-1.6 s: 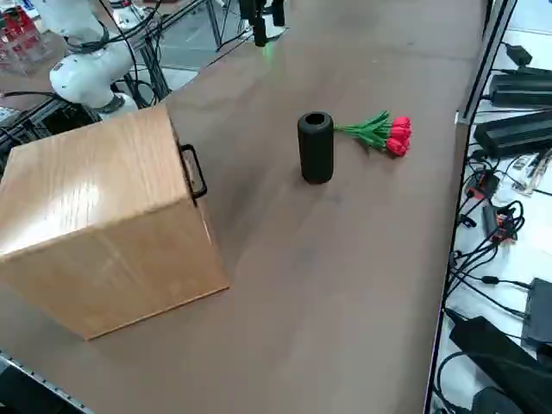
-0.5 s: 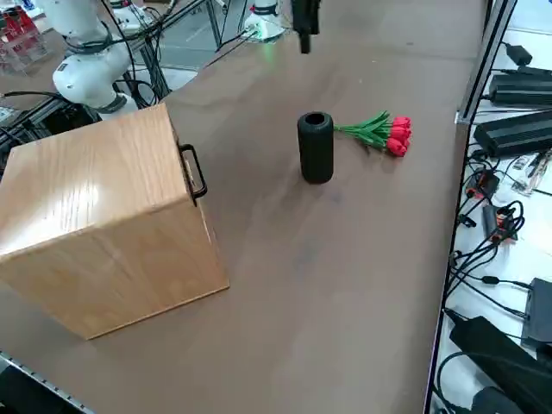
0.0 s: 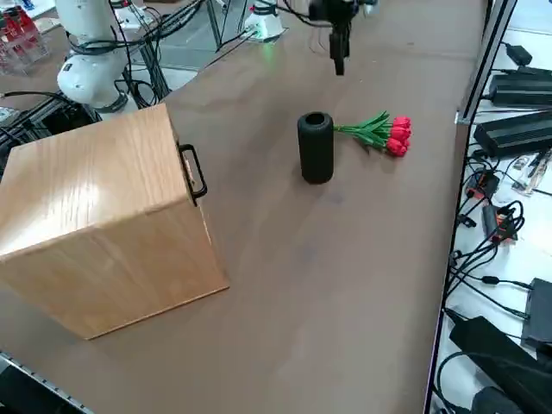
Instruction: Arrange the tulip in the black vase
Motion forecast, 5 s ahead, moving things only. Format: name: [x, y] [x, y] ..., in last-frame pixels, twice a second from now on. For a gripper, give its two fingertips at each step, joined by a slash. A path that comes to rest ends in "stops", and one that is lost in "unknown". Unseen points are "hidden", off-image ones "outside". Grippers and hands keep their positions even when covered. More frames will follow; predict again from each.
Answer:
red tulip bouquet: [377, 134] [377, 134] [377, 134] [377, 134] [377, 134] [377, 134] [377, 134] [377, 134] [380, 126] [385, 110] [390, 93]
gripper: [339, 74]/[346, 56] [341, 93]/[351, 76] [335, 111]/[344, 97] [334, 126]/[344, 112] [339, 129]/[350, 115] [338, 133]/[349, 120] [338, 136]/[347, 125] [339, 138]/[346, 129] [343, 136]/[345, 134] [350, 130]/[351, 128] [355, 102]/[357, 101]

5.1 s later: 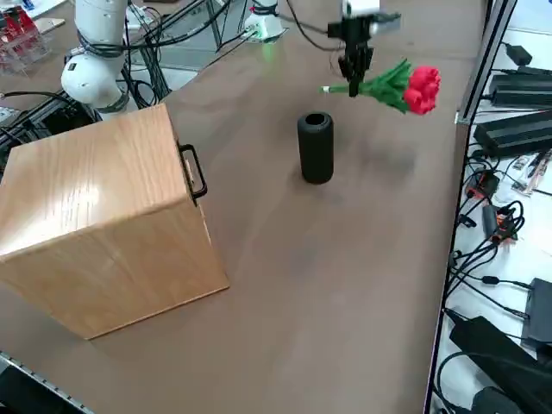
red tulip bouquet: [392, 89] [382, 64] [372, 40] [358, 30] [342, 36] [326, 41] [325, 41] [324, 40] [323, 46] [323, 57] [323, 70]
gripper: [355, 95]/[356, 94] [340, 71]/[343, 71] [337, 64]/[341, 66] [338, 71]/[343, 72] [327, 77]/[331, 78] [314, 87]/[318, 88] [313, 91]/[317, 92] [314, 89]/[318, 90] [315, 90]/[318, 90] [314, 103]/[317, 104] [313, 113]/[316, 114]

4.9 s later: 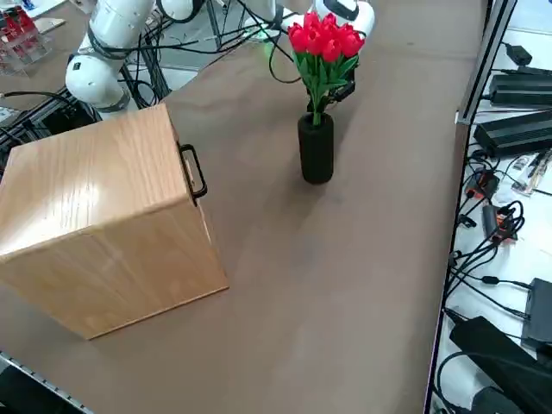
red tulip bouquet: [323, 66] [323, 81] [323, 95] [319, 100] [312, 97] stops
gripper: [313, 111]/[317, 112] [312, 115]/[318, 116] [303, 109]/[330, 116] [306, 96]/[338, 102] [313, 71]/[344, 81] [320, 54]/[346, 69] [323, 38]/[347, 52] [305, 24]/[329, 30] [289, 47]/[314, 41] [275, 65]/[297, 52] [244, 65]/[268, 49]

